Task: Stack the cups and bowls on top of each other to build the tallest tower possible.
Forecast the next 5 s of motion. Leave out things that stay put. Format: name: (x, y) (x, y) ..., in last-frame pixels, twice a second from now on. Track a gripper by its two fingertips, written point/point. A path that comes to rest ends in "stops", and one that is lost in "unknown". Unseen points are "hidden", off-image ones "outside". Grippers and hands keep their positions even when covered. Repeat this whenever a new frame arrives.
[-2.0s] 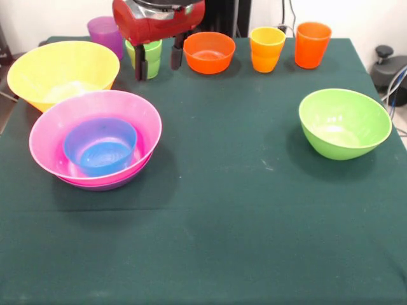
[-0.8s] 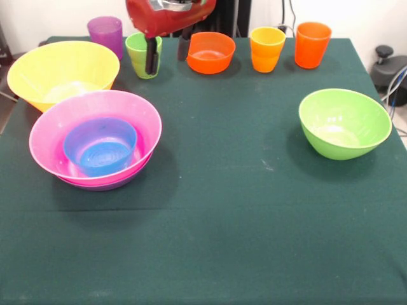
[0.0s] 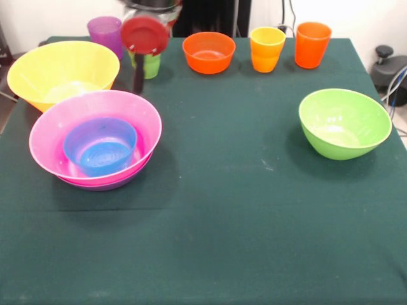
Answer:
red robot gripper: (137, 93)/(144, 74) (101, 102)/(84, 81) (130, 86)/(105, 69) (167, 80)/(136, 65) (169, 93)/(135, 81) (169, 108)/(131, 102) (203, 107)/(163, 105) (276, 88)/(235, 90) (319, 80)/(280, 82) (316, 87)/(278, 88) (303, 103)/(268, 102)

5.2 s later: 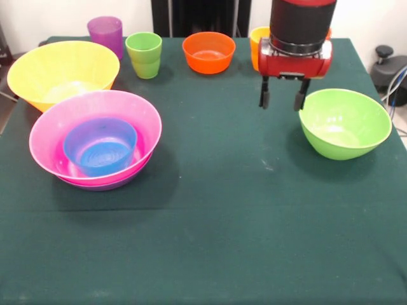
light green bowl: (345, 124) (345, 124) (345, 124) (345, 124) (344, 124) (343, 123) (347, 123) (351, 126) (354, 133) (349, 136) (315, 125)
red robot gripper: (298, 111)/(264, 108) (315, 111)/(282, 107) (330, 108)/(297, 105) (326, 115)/(293, 111) (313, 127)/(281, 124) (315, 134)/(283, 130) (316, 132)/(295, 131) (316, 131)/(302, 131) (319, 130)/(306, 130) (314, 125)/(301, 124) (279, 112)/(266, 111)

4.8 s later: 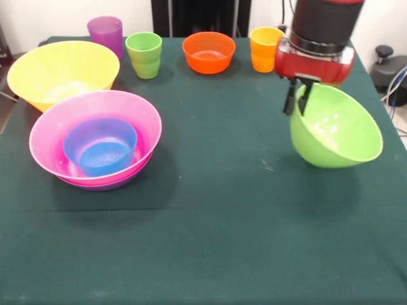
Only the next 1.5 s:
light green bowl: (336, 126) (285, 123) (221, 118) (198, 110)
red robot gripper: (301, 115)/(288, 114) (245, 107)/(232, 105) (181, 98)/(170, 93) (160, 90)/(149, 83)

